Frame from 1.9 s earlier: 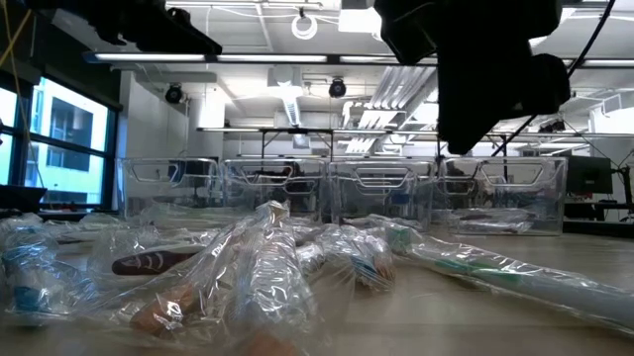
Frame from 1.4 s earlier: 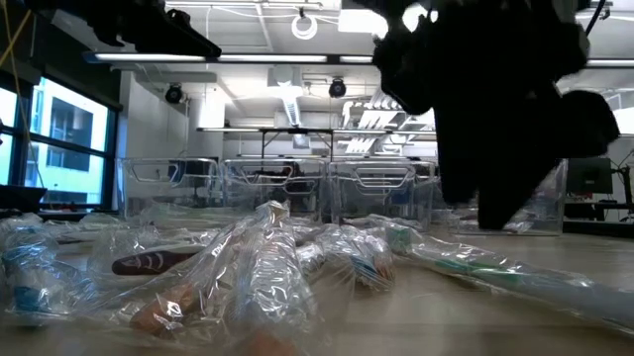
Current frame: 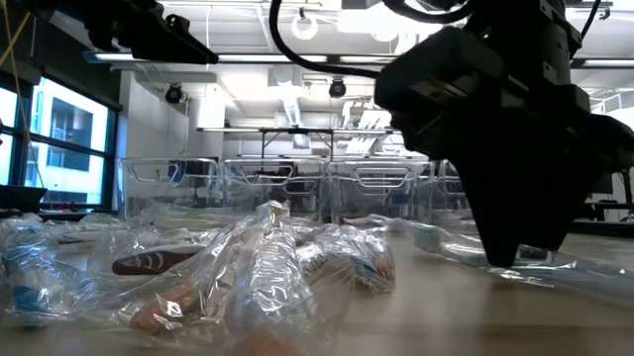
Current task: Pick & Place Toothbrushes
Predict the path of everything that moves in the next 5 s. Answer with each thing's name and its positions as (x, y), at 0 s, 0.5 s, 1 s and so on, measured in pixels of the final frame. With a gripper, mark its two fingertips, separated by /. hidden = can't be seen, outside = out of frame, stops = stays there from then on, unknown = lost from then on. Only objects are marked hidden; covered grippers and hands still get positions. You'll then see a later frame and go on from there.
wrapped green and white toothbrush: (523, 268) (512, 235) (502, 203) (446, 126) (338, 24) (326, 34) (324, 36) (325, 36) (325, 36) (326, 38) (310, 43)
robot's left gripper: (217, 61)/(207, 61) (217, 61)/(207, 61) (217, 61)/(208, 61) (222, 51)/(214, 48) outside outside outside outside outside outside outside
robot's right gripper: (514, 293)/(541, 290) (531, 288)/(544, 284) (533, 275)/(534, 274) (424, 115)/(425, 116) (326, 5)/(326, 5) (316, 14)/(317, 15) (316, 13)/(316, 14) (317, 15)/(317, 15) (317, 15)/(317, 15) (316, 14)/(318, 17) outside/(328, 9)

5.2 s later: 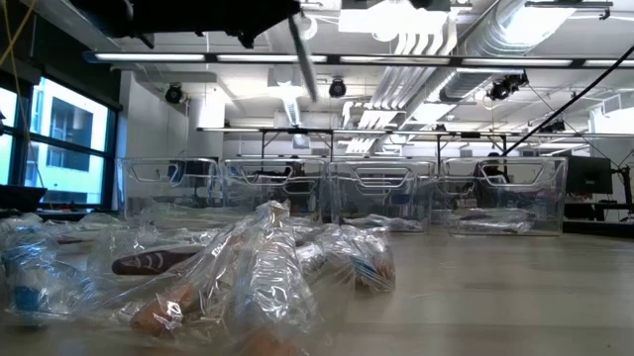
wrapped green and white toothbrush: (299, 45) (236, 100) (202, 130) (188, 163) (182, 198) (180, 211) stops
robot's left gripper: (298, 8)/(298, 7) (244, 81)/(245, 80) (204, 129)/(205, 129) (204, 130)/(205, 130) (204, 111)/(213, 115) (235, 80)/(238, 79) (239, 72)/(239, 72) (242, 69)/(242, 69) (237, 31)/(237, 31) (217, 47)/(217, 47) (215, 51)/(215, 51)
robot's right gripper: outside (407, 13)/(410, 24) (397, 42)/(400, 50) (396, 49)/(399, 56) (396, 49)/(399, 56) (393, 46)/(395, 53) (379, 32)/(382, 40) (364, 3)/(365, 4) (358, 4)/(358, 4) (341, 40)/(341, 40) (290, 10)/(291, 10)

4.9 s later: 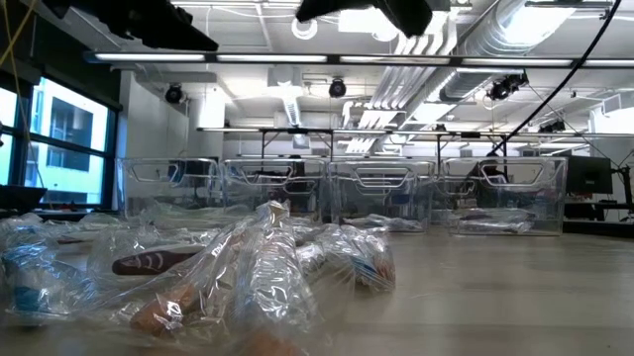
wrapped orange and white toothbrush: (365, 249) (365, 249) (365, 249) (365, 249) (365, 249) (385, 252) (445, 253) (489, 253) (480, 226) (432, 157) (383, 88)
robot's left gripper: (216, 49)/(216, 49) (213, 54)/(213, 54) (213, 55)/(213, 55) (209, 62)/(209, 62) (206, 66)/(206, 66) (204, 70)/(204, 70) (204, 70)/(204, 70) (202, 72)/(202, 72) (200, 75)/(200, 75) (200, 75)/(200, 75) (214, 57)/(214, 57)
robot's right gripper: (303, 18)/(303, 18) (283, 61)/(284, 61) (297, 109)/(297, 109) (335, 140)/(341, 142) (366, 192)/(386, 197) (372, 240)/(394, 247) (434, 254)/(444, 255) (450, 256)/(454, 256) (445, 238)/(446, 238) (379, 147)/(380, 147) (356, 74)/(357, 75)

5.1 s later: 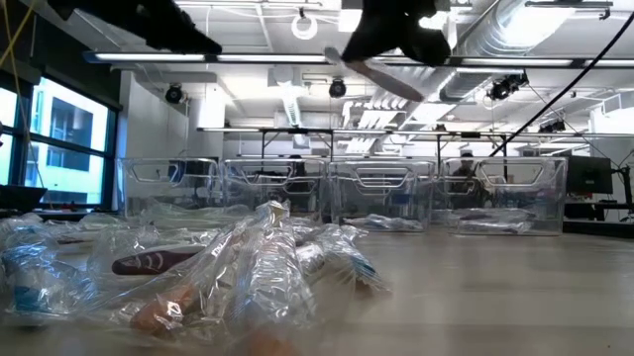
wrapped orange and white toothbrush: (373, 74) (346, 56) (319, 37) (313, 33) (311, 28) (311, 27) (311, 29) (311, 30) (309, 31) (285, 74) (282, 110)
robot's left gripper: (221, 51)/(221, 51) (269, 45)/(269, 45) (294, 40)/(291, 33) (301, 32)/(298, 23) (305, 23)/(303, 13) (310, 23)/(309, 13) (310, 16)/(309, 13) (309, 13)/(309, 12) (308, 16)/(308, 15) (290, 71)/(290, 71) (281, 115)/(281, 115)
robot's right gripper: (348, 61)/(349, 61) (323, 41)/(323, 41) outside (302, 4)/(302, 4) outside outside outside outside outside/(321, 4) outside (358, 30)/(362, 42)

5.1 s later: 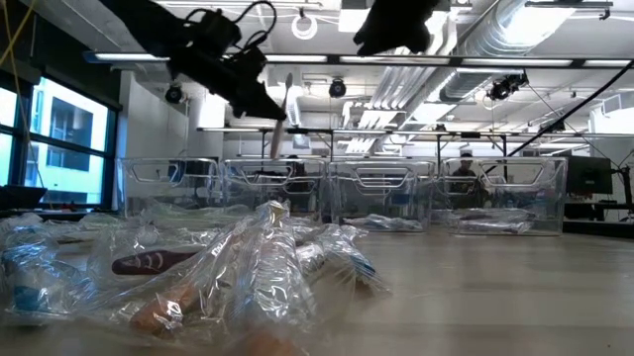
wrapped orange and white toothbrush: (281, 118) (280, 142) (279, 166) (282, 183) (285, 213) stops
robot's left gripper: (283, 120)/(283, 119) (281, 167)/(281, 167) (280, 168)/(281, 168) (281, 166)/(284, 165) (302, 126)/(302, 119) (305, 121)/(302, 115) (295, 80)/(292, 78) (234, 36)/(227, 33) outside (198, 1)/outside (198, 1)/outside
robot's right gripper: (358, 42)/(362, 53) (358, 48)/(362, 59) (359, 48)/(362, 59) (359, 49)/(362, 59) (359, 46)/(362, 58) (360, 38)/(361, 52) (344, 26)/(349, 40) (331, 1)/(337, 21) (321, 21)/(328, 46) outside/(305, 6) outside

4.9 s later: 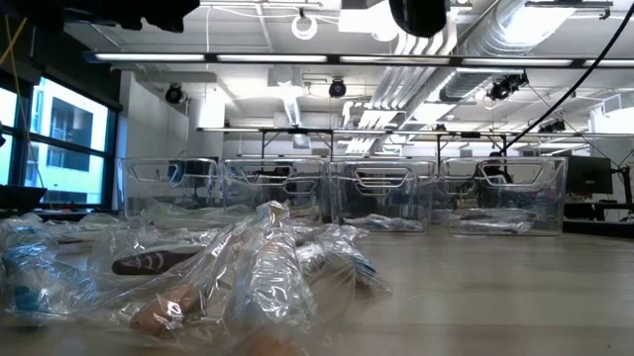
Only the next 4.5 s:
wrapped orange and white toothbrush: (209, 271) (209, 271) (205, 261) (239, 244) (263, 236) stops
wrapped orange and white toothbrush: (271, 285) (271, 285) (257, 286) (217, 283) (196, 281) stops
wrapped maroon and white toothbrush: (196, 257) (196, 257) hidden (365, 247) stops
wrapped blue and white toothbrush: (345, 254) (345, 254) (345, 254) (401, 259) (439, 262) stops
wrapped green and white toothbrush: (305, 255) (305, 255) (307, 256) (369, 258) (410, 260) stops
robot's left gripper: (198, 1)/outside (197, 5)/outside (192, 24)/(172, 16) (192, 23)/(173, 16) (192, 23)/(173, 16) (193, 22)/(173, 14) (192, 24)/(172, 15) (188, 34)/(167, 27) stops
robot's right gripper: outside (211, 34)/(215, 41) (225, 188)/(226, 188) (355, 246)/(355, 246) (371, 154)/(371, 154) (361, 99)/(362, 100) (363, 129)/(388, 138) (393, 195)/(418, 203) (390, 215)/(413, 223) (398, 221)/(422, 228)

